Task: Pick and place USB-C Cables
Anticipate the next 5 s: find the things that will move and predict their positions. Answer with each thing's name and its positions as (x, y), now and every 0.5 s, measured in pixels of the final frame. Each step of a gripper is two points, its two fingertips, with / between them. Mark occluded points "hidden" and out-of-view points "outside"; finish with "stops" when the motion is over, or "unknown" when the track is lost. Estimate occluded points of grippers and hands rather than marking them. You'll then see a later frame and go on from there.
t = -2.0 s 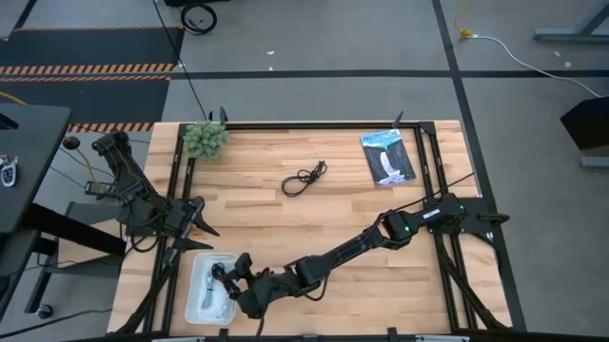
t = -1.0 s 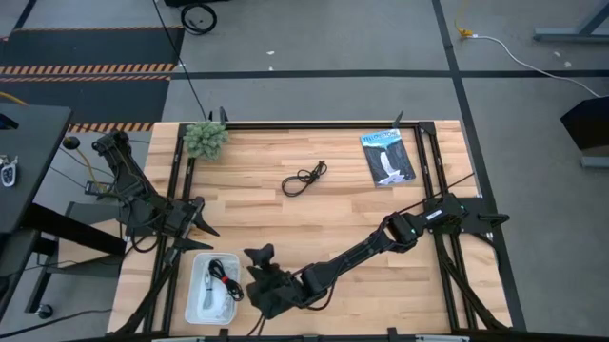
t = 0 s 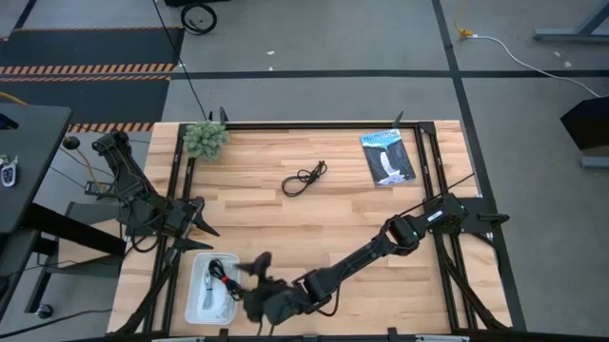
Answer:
looped black cable: (304, 179) (304, 179) (304, 179) (304, 179) (304, 179) hidden (304, 179) hidden hidden hidden (223, 295)
robot's right gripper: (232, 289)/(233, 267) (234, 301)/(234, 278) (236, 293)/(236, 272) (267, 253)/(268, 235) (285, 216)/(286, 201) (314, 192)/(313, 174) (319, 185)/(316, 170) (310, 185)/(308, 177) (294, 216)/(293, 212) (249, 253)/(247, 249) (228, 291)/(227, 286)

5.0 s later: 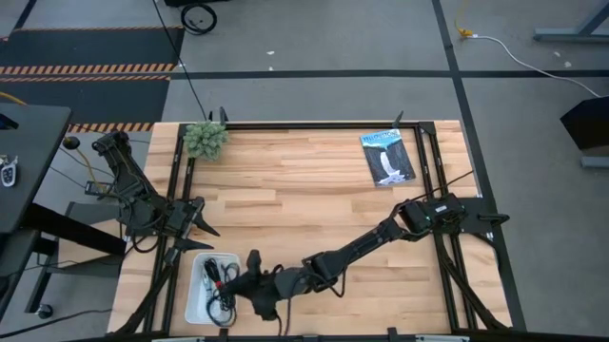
looped black cable: (223, 295) (223, 310) (219, 313) (218, 318) (214, 298) (214, 284) (213, 279) (202, 290) stops
robot's right gripper: (228, 291)/(227, 286) (229, 316)/(227, 310) (216, 309)/(214, 303) (217, 318)/(215, 312) (218, 299)/(215, 294) (219, 285)/(217, 279) (223, 281)/(221, 271) (223, 283)/(220, 269) (240, 247)/(238, 239) (263, 229)/(264, 220) (274, 223)/(275, 215)

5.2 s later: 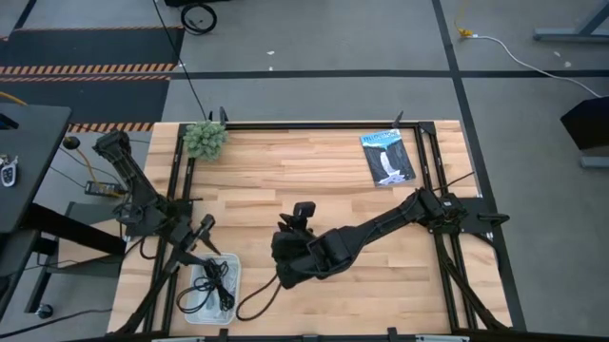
robot's left gripper: (221, 253)/(213, 264) (213, 263)/(203, 273) (215, 257)/(207, 268) (221, 251)/(214, 262) stops
robot's right gripper: (280, 222)/(281, 215) (290, 226)/(291, 222) (292, 222)/(292, 221) (309, 219)/(309, 218) (335, 198)/(335, 197) (351, 186)/(352, 185) (335, 203)/(335, 202) (351, 213)/(350, 212) (375, 200)/(375, 199) (381, 199)/(381, 198) (383, 186)/(383, 185)

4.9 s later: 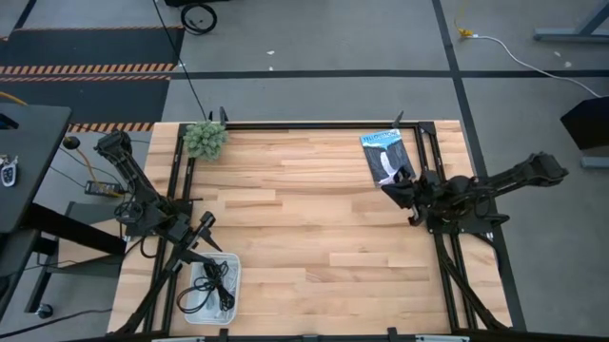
robot's left gripper: (221, 251)/(214, 262) (221, 251)/(214, 262) (221, 251)/(214, 262) (221, 251)/(214, 262) (227, 244)/(221, 255) (242, 209)/(241, 220) (241, 196)/(243, 205) stops
robot's right gripper: (382, 188)/(382, 187) (393, 182)/(393, 181) (393, 198)/(393, 196) (382, 207)/(381, 206) stops

